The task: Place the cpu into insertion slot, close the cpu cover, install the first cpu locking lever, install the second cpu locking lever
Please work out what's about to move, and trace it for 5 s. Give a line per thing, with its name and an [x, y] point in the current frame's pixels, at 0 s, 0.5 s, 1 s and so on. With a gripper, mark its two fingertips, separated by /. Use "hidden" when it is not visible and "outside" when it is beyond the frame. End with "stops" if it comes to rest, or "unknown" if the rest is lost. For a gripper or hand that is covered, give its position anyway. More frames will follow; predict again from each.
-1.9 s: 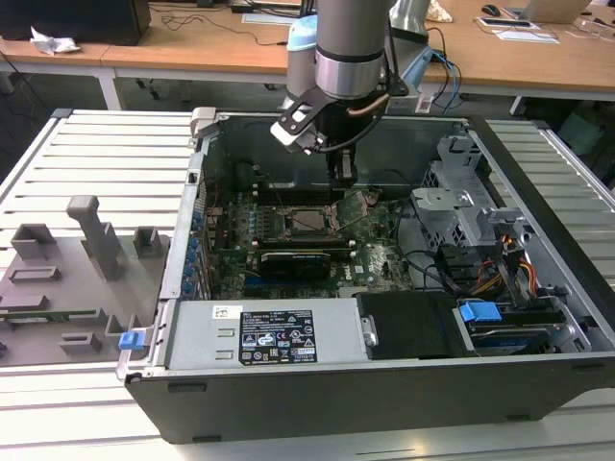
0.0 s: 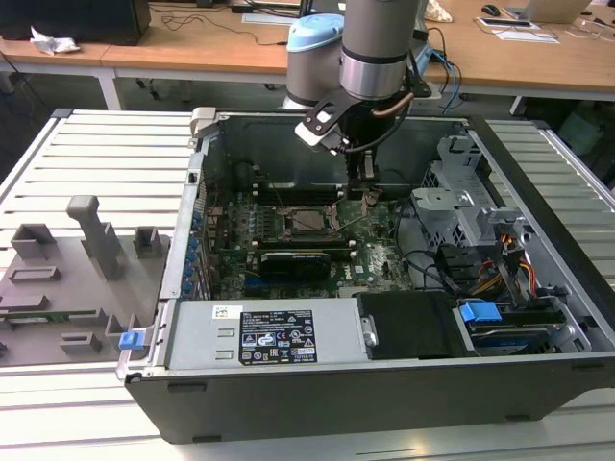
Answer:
metal CPU socket cover: [351, 209] [351, 209] [351, 209] [351, 209] [351, 209] [351, 209] [351, 209] [349, 208] [344, 206] [336, 204] [332, 204]
gripper: [352, 208]/[352, 207] [357, 208]/[357, 207] [371, 207]/[371, 207] [377, 209]/[377, 209] [377, 210]/[377, 210] [377, 211]/[377, 210] [376, 212]/[376, 211] [373, 212]/[373, 211] [363, 210]/[363, 209] [355, 209]/[355, 209] [347, 209]/[347, 209]

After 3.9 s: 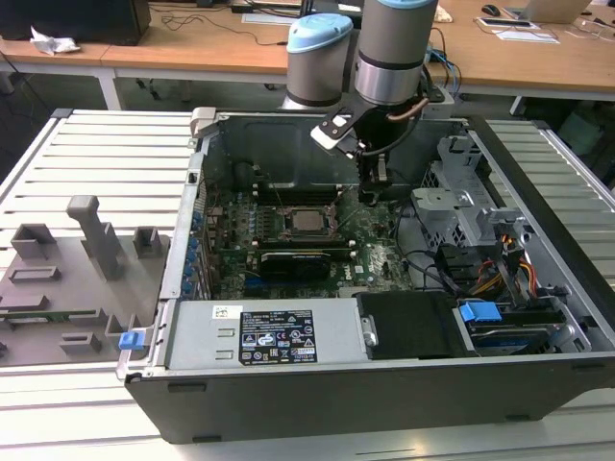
metal CPU socket cover: [346, 206] [338, 204] [332, 204] [329, 205] [317, 214] [310, 220] stops
gripper: [364, 210]/[364, 210] [357, 209]/[357, 209] [349, 209]/[349, 209] [341, 210]/[341, 210] [333, 212]/[333, 212] [326, 214]/[326, 214] [321, 216]/[321, 216] [316, 218]/[316, 217] [312, 219]/[312, 218] stops

